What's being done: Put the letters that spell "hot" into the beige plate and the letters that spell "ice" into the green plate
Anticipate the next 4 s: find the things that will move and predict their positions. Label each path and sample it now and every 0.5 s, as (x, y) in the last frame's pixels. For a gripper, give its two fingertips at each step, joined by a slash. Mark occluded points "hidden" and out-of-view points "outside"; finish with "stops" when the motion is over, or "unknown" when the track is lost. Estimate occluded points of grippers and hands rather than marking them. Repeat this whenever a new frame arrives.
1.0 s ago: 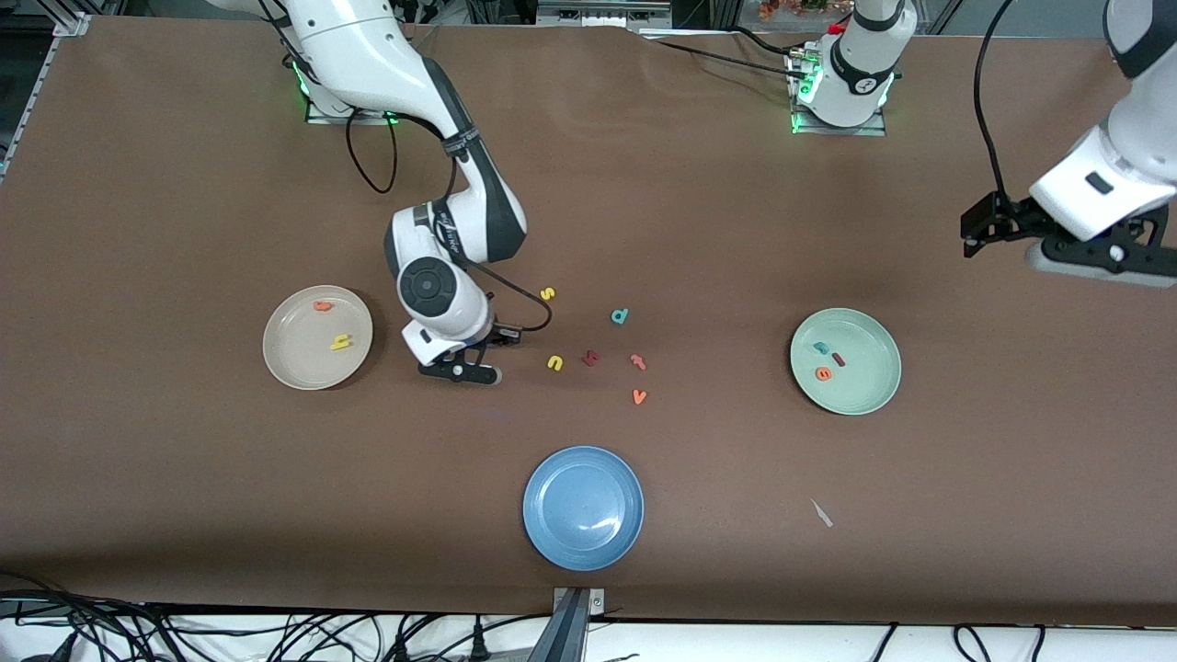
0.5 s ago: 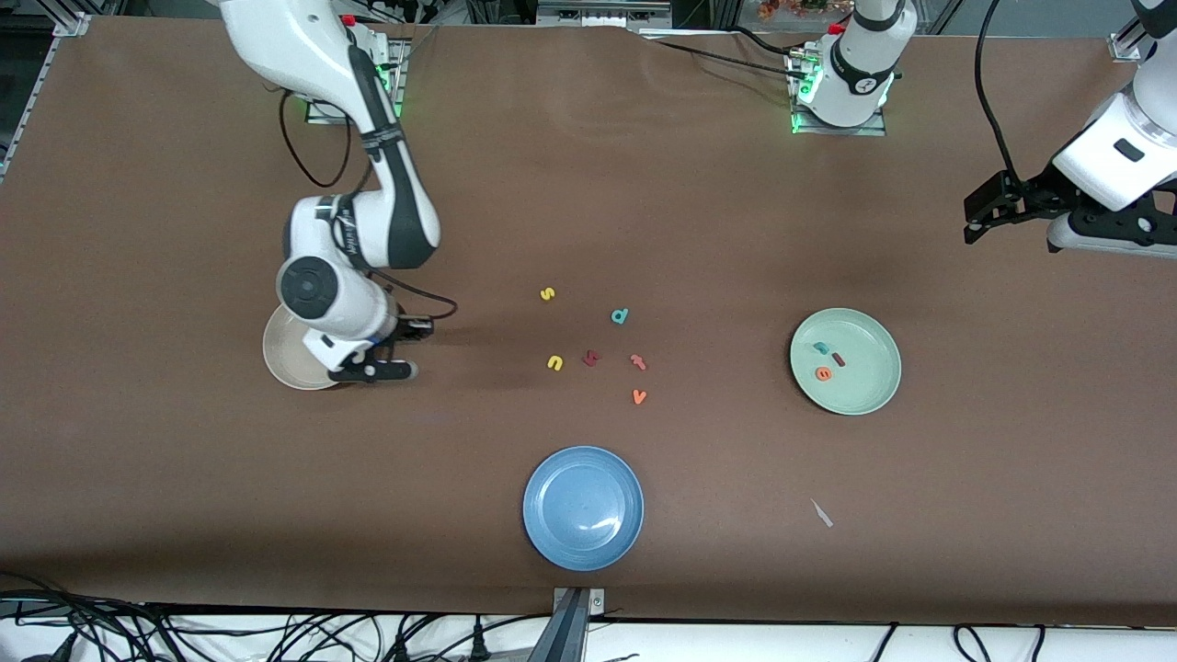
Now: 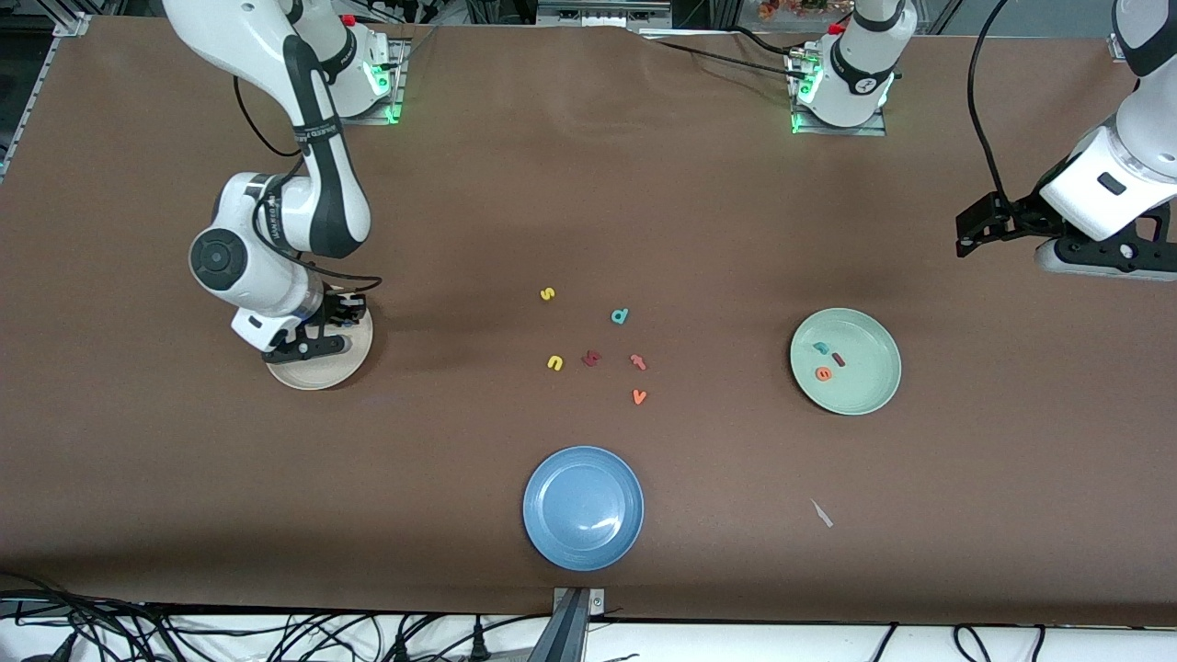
robot's left gripper: (960, 250)/(1034, 256) (960, 241)/(1034, 245) (951, 246)/(1024, 249) (920, 221)/(993, 226) (948, 231)/(1022, 233) (961, 255)/(1034, 255) (950, 258)/(1022, 259) stops
robot's right gripper: (338, 323)/(353, 320) (306, 336)/(339, 331) (322, 331)/(371, 337) (332, 326)/(381, 337) (253, 320)/(306, 328) (142, 239)/(209, 247) (98, 219)/(169, 229) (111, 224)/(182, 234) (114, 220)/(185, 230)

